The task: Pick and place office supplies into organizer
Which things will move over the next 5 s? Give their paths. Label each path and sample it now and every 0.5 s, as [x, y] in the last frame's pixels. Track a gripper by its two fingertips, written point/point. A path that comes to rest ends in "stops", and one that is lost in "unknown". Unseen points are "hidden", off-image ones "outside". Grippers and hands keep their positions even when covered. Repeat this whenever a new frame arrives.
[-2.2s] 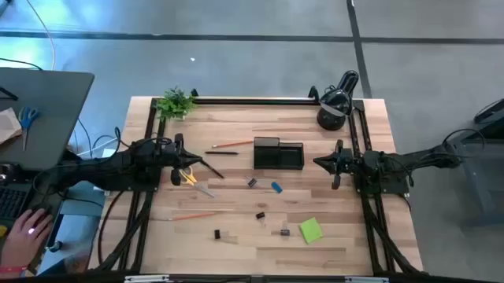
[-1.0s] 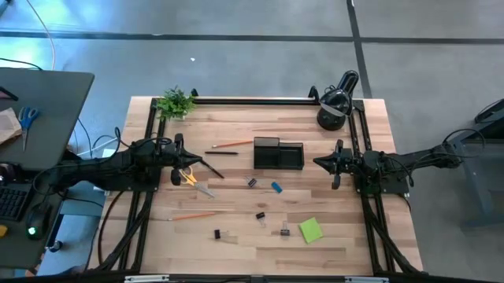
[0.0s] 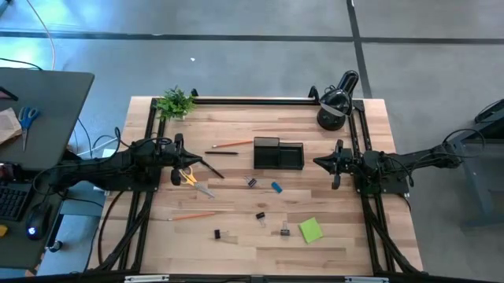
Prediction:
robot's left gripper: [202, 159]/[202, 159] [202, 159]/[202, 159] [202, 159]/[202, 159] [201, 156]/[201, 156] [199, 159]/[199, 159] [194, 168]/[194, 168] [187, 171]/[187, 171] [197, 158]/[194, 166] [204, 155]/[202, 164] [204, 157]/[202, 165] [205, 160]/[203, 167]
robot's right gripper: [313, 160]/[313, 160] [313, 160]/[313, 160] [313, 160]/[313, 160] [313, 160]/[313, 160] [313, 159]/[313, 159] [324, 145]/[324, 145] [314, 162]/[314, 162] [295, 168]/[295, 168] [285, 181]/[286, 175] [275, 189]/[279, 181] [276, 189]/[279, 184]

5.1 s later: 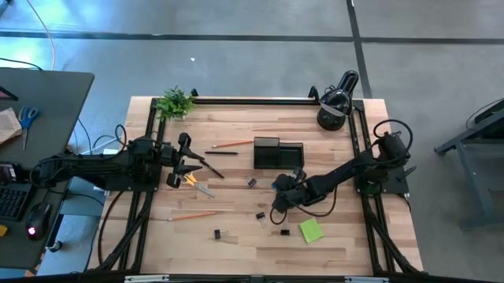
blue eraser: [276, 187] [275, 188] [272, 186] hidden hidden hidden [267, 164] hidden [268, 164] stops
robot's right gripper: [276, 190]/[280, 185] [276, 190]/[279, 185] [276, 188]/[277, 186] [264, 171]/[265, 168] [266, 164]/[267, 161] [265, 164]/[267, 158] [252, 186]/[254, 179] [245, 183]/[249, 174] [249, 189]/[253, 182] [247, 190]/[255, 178] [249, 189]/[259, 177]

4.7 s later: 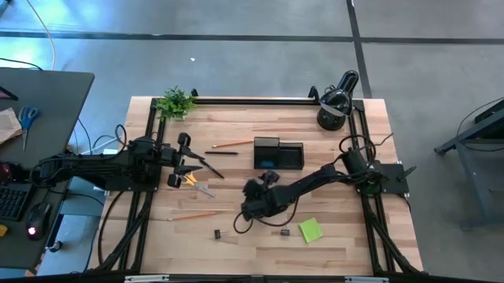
robot's right gripper: [248, 191]/[258, 177] [248, 187]/[258, 175] [251, 186]/[260, 174] [251, 187]/[261, 176] [246, 186]/[257, 174] [246, 186]/[256, 174] [247, 186]/[253, 177] [248, 186]/[251, 180] [246, 187]/[250, 181] [260, 174]/[262, 166] [263, 165]/[266, 159]

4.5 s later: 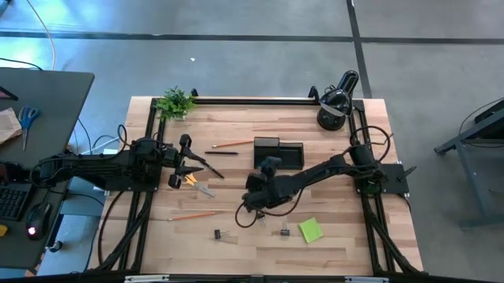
robot's left gripper: [206, 161]/[204, 169] [206, 161]/[204, 169] [206, 162]/[204, 169] [206, 161]/[204, 169] [206, 162]/[204, 169] [206, 162]/[204, 169] [206, 162]/[204, 169] [206, 162]/[204, 169] [206, 162]/[204, 169] [205, 168]/[203, 174] [203, 178]/[201, 183]
robot's right gripper: [260, 174]/[262, 166] [263, 165]/[266, 159] [264, 158]/[267, 151] [263, 160]/[266, 153] [262, 161]/[266, 152] [261, 161]/[266, 152] [253, 176]/[257, 168] [251, 184]/[254, 176] [247, 186]/[250, 179] [246, 199]/[249, 191] [247, 217]/[250, 210]

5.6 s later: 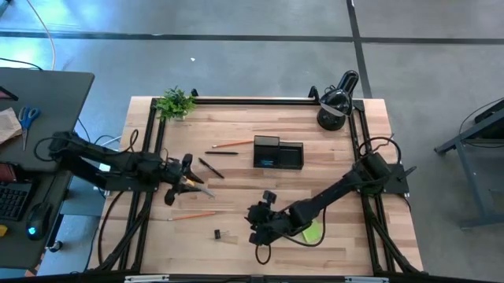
robot's right gripper: [244, 216]/[247, 209] [220, 211]/[222, 203] [208, 216]/[208, 208] [205, 216]/[205, 208] [208, 217]/[208, 210] [208, 217]/[208, 210] [209, 214]/[209, 213] [209, 214]/[209, 213] [210, 214]/[210, 213] [214, 214]/[214, 214] [215, 212]/[215, 212]

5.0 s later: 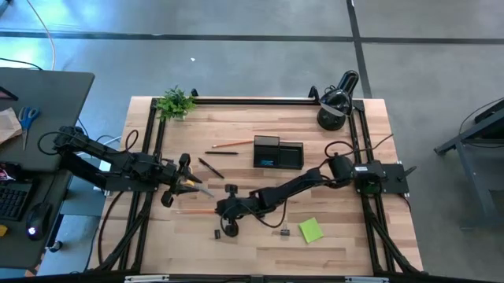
orange pencil: [201, 211] [218, 197] [223, 192] [227, 187] [227, 183] [223, 181] [220, 176] stops
robot's left gripper: [202, 184]/[199, 191] [202, 183]/[199, 190] [201, 184]/[198, 191] [201, 185]/[198, 191] [201, 184]/[198, 191] [203, 173]/[201, 180] [203, 165]/[201, 172] [206, 166]/[205, 173] [208, 169]/[206, 177] stops
robot's right gripper: [215, 212]/[215, 212] [235, 201]/[235, 201] [246, 196]/[246, 195] [245, 194]/[245, 193] [245, 189]/[245, 189] [242, 190]/[242, 190] [238, 181]/[238, 181] stops

